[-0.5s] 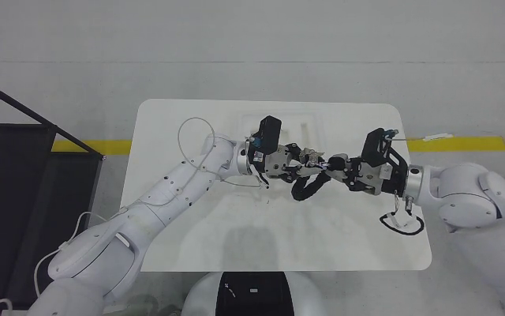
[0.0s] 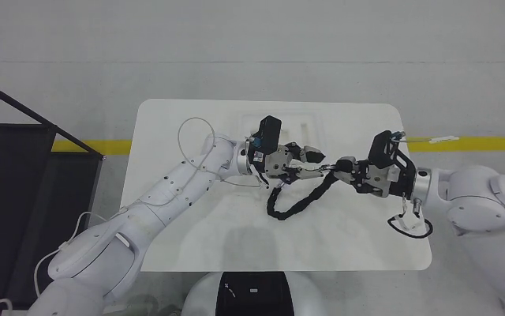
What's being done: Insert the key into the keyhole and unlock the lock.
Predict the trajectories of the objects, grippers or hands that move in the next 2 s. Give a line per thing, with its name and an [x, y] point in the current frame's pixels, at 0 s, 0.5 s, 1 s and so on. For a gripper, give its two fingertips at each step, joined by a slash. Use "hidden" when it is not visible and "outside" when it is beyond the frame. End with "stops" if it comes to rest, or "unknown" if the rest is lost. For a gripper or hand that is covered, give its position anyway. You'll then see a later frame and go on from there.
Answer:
black fabric-covered chain lock: [305, 194] [305, 200] [305, 202] stops
left gripper: [325, 156]/[324, 174] [325, 156]/[324, 175] [306, 130]/[305, 186] [289, 121]/[289, 177] [279, 116]/[279, 171]
right gripper: [331, 167]/[333, 173] [331, 182]/[324, 184] [331, 190]/[322, 193] [355, 154]/[337, 178] [369, 133]/[346, 169]

